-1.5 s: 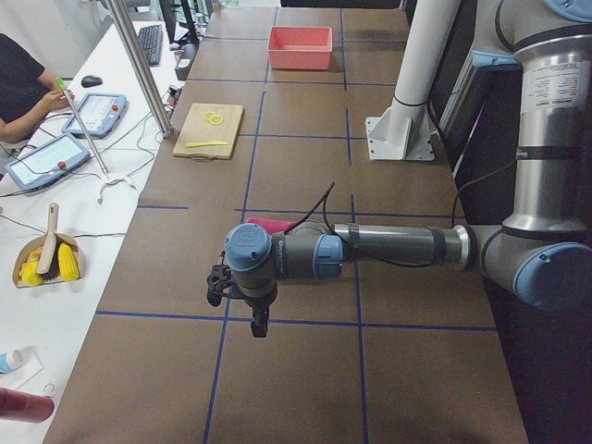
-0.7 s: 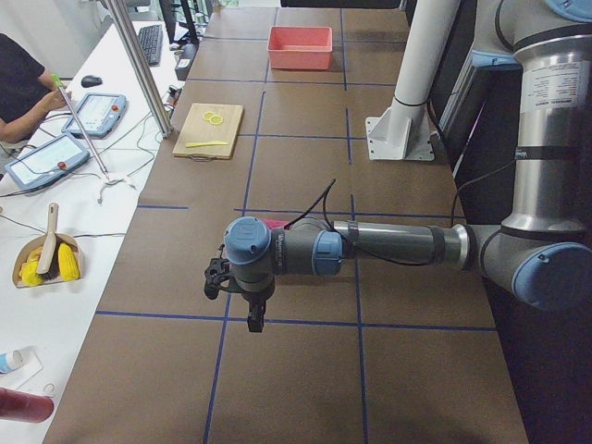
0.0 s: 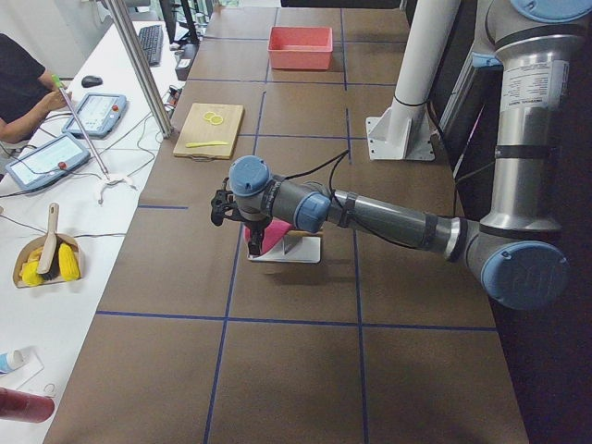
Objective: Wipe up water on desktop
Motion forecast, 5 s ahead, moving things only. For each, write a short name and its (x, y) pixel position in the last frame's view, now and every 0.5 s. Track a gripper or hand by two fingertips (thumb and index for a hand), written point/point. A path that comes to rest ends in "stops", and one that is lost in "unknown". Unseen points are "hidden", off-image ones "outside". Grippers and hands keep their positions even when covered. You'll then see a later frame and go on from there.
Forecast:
pink and grey cloth: (269, 234) (269, 234) (269, 234) (269, 234) (267, 234) (265, 230) (258, 205) (251, 174) (248, 151) (253, 137) (264, 122)
robot's left gripper: (258, 250)/(263, 221) (262, 246)/(265, 219) (262, 244)/(265, 220) (263, 238)/(265, 225) (266, 232)/(266, 231) (264, 227)/(264, 226) (249, 196)/(249, 195) (235, 151)/(234, 150) (237, 137)/(237, 136) (242, 120)/(242, 119) (255, 109)/(255, 108)
robot's right gripper: outside outside outside outside outside outside outside outside (260, 24)/(256, 20) (269, 62)/(262, 56) (284, 80)/(274, 73)

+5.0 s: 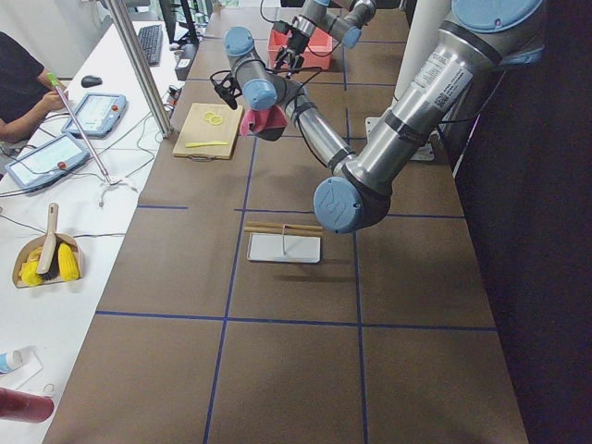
pink and grey cloth: (265, 121) (271, 111) (277, 102) (281, 101) (283, 100) (287, 103) (289, 102) (291, 101) hidden hidden hidden
robot's left gripper: (256, 108)/(256, 107) (266, 95)/(265, 94) (271, 89)/(270, 89) (277, 88)/(276, 88) (278, 87)/(277, 86) (278, 87)/(277, 87) (281, 89)/(275, 85) (275, 101)/(258, 84) (268, 118)/(257, 97) (267, 144)/(261, 123) (268, 176)/(266, 153)
robot's right gripper: (285, 81)/(275, 74) (298, 93)/(285, 85) (304, 99)/(291, 90) (304, 99)/(291, 91) (302, 99)/(291, 92) (297, 97)/(295, 96) (296, 96)/(296, 96) (296, 91)/(296, 91) (302, 81)/(302, 81) (315, 80)/(314, 80) (321, 89)/(321, 89)

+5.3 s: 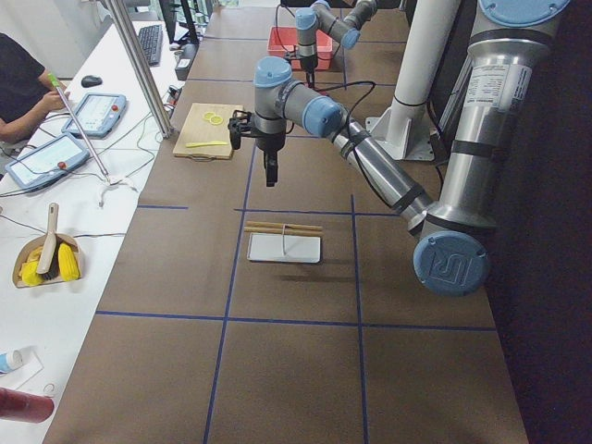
pink and grey cloth: hidden hidden hidden (286, 90) (301, 100) (317, 110) (300, 101) (282, 91) (282, 59) (284, 39) (289, 45)
hand on the left: (58, 85)/(66, 88) (58, 85)/(66, 88) (58, 85)/(66, 88) (58, 85)/(66, 88) (58, 85)/(66, 88) (58, 85)/(66, 88) (58, 85)/(66, 88) (58, 85)/(66, 88) (52, 87)/(51, 93) (47, 88)/(41, 97) outside
robot's left gripper: (270, 186)/(268, 163) (271, 187)/(268, 164) (271, 191)/(268, 168) (266, 224)/(268, 199) (260, 280)/(267, 251) (258, 317)/(267, 285) stops
robot's right gripper: (312, 93)/(312, 92) (285, 87)/(285, 86) (274, 75)/(274, 75) (284, 85)/(284, 84) (306, 99)/(306, 99) (322, 110)/(322, 109) (305, 101)/(305, 101) (285, 86)/(285, 86) (277, 60)/(277, 59) (284, 10)/(284, 9) outside

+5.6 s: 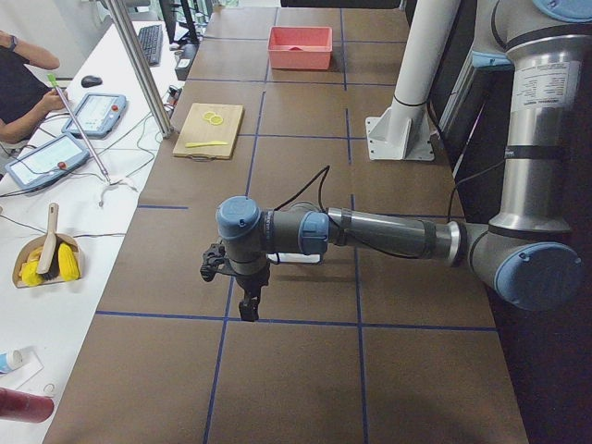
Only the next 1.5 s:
robot's left gripper: (255, 318)/(264, 286) (256, 321)/(265, 289) (260, 331)/(267, 298) (261, 345)/(268, 311)

